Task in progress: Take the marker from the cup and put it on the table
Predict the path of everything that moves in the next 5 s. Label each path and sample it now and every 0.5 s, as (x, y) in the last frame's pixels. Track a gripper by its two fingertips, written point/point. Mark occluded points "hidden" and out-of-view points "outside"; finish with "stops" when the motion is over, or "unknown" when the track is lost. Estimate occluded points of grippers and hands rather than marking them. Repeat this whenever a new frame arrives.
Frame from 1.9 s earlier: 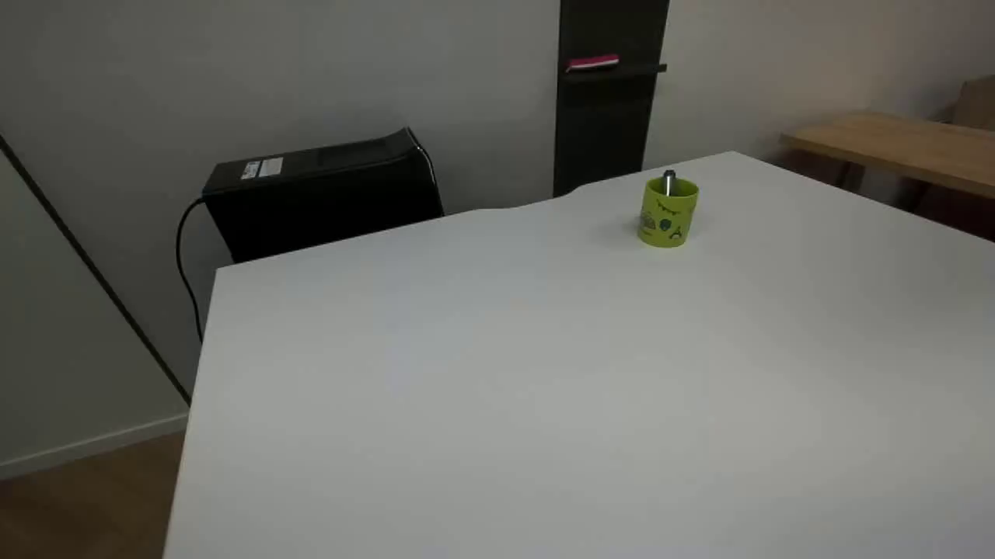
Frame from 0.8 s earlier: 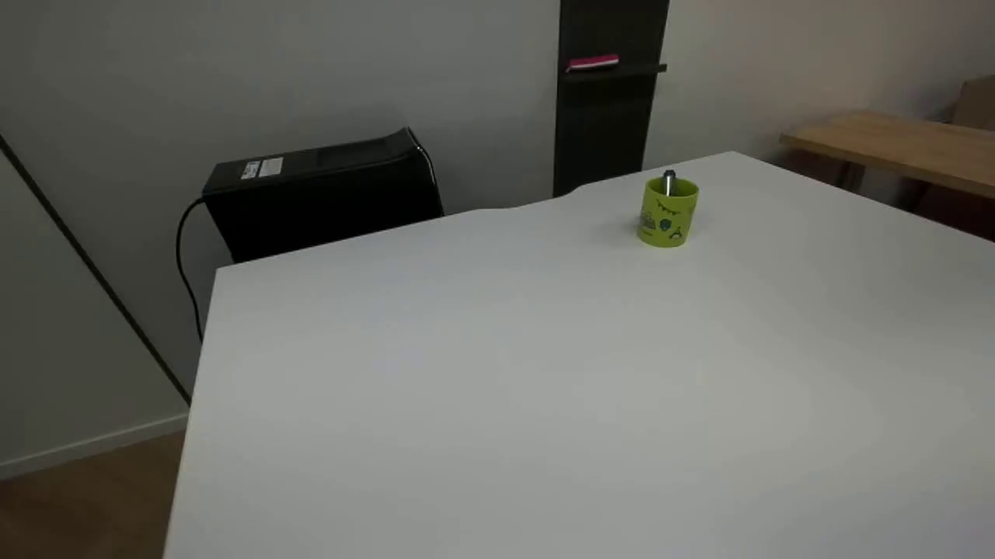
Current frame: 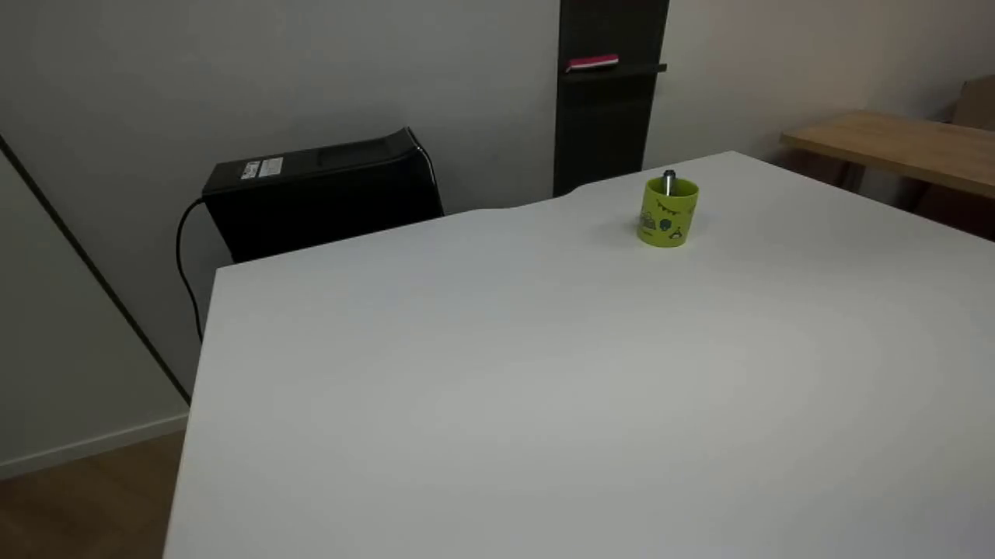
gripper: outside outside outside outside (874, 8)/outside (846, 18)/(830, 5) (805, 21)/(787, 12) (759, 14)/(740, 10) (746, 13)/(727, 10) (746, 14)/(727, 11) (727, 51)/(709, 50)

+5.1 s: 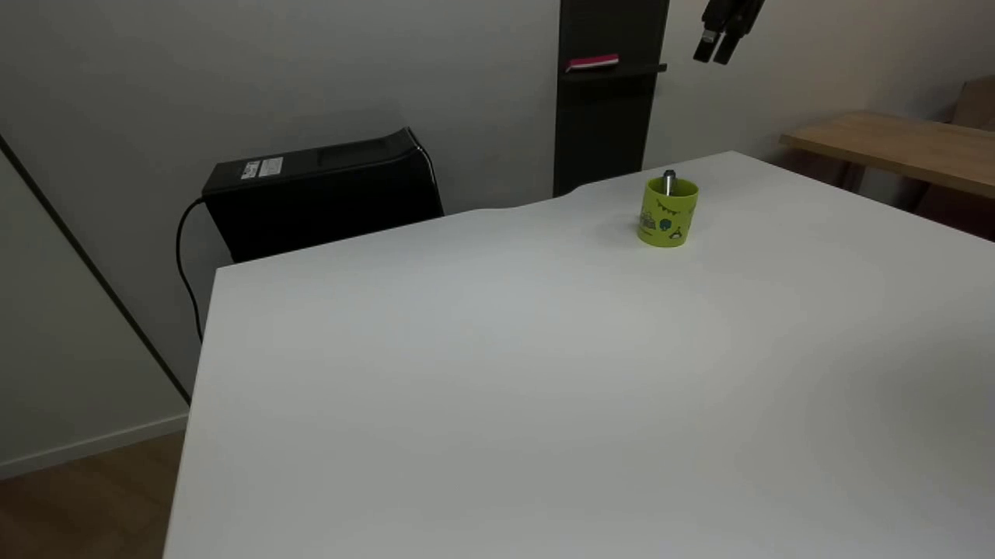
gripper: (719, 62)/(700, 62) (696, 95)/(678, 96) (691, 120)/(673, 122) (691, 140)/(674, 143) (688, 155)/(670, 159) (680, 165)/(663, 170) (671, 170)/(654, 176) (670, 172)/(653, 177) (666, 179)/(655, 183) (663, 184)/(659, 185) (672, 186)/(669, 187)

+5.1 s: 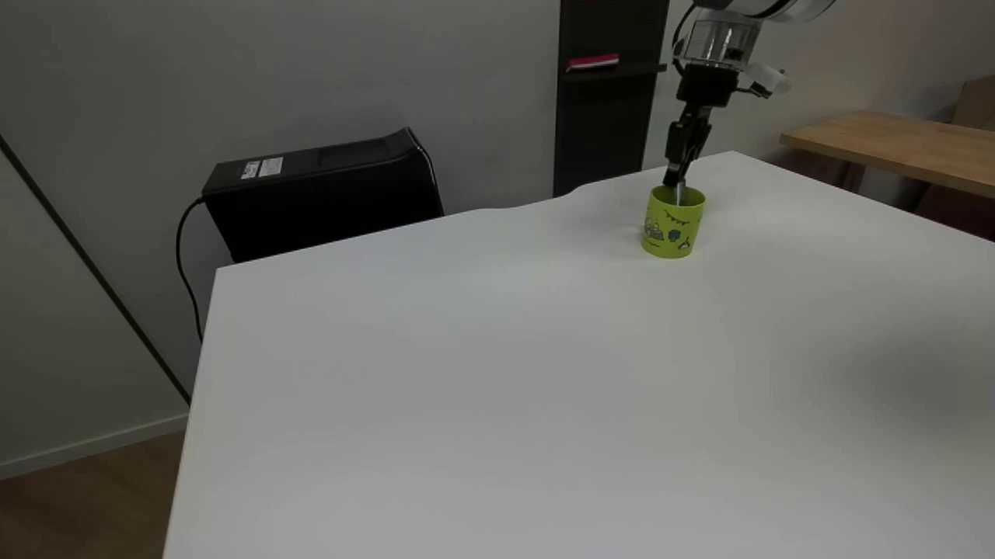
green-capped marker: (679, 213) (678, 195) (668, 170) (652, 153) (634, 150) (617, 163) (611, 195) (620, 227) (631, 257) (639, 277) (638, 300)
gripper: (674, 185)/(671, 186) (673, 170)/(670, 171) (663, 143)/(659, 145) (651, 114)/(648, 115) (629, 106)/(626, 107) (604, 131)/(601, 131) (593, 168)/(592, 167) (598, 196)/(598, 193) (605, 228)/(606, 226) (611, 251)/(613, 249) (613, 256)/(615, 252)

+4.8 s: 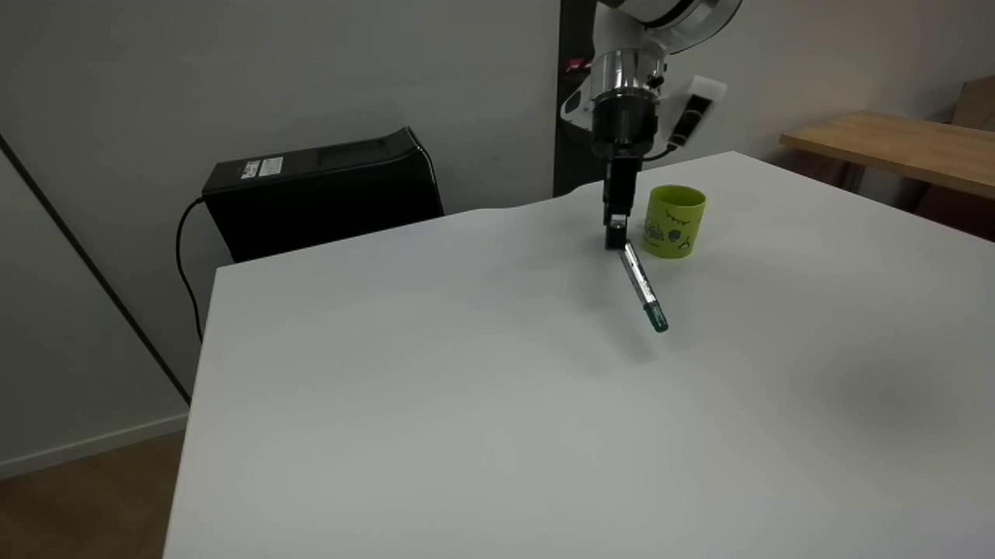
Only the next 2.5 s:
green-capped marker: (642, 284) (632, 325) (629, 339) stops
gripper: (613, 256)/(615, 254) (612, 252)/(616, 244) (601, 205)/(600, 206) (597, 155)/(578, 160) (612, 129)/(578, 136) unknown

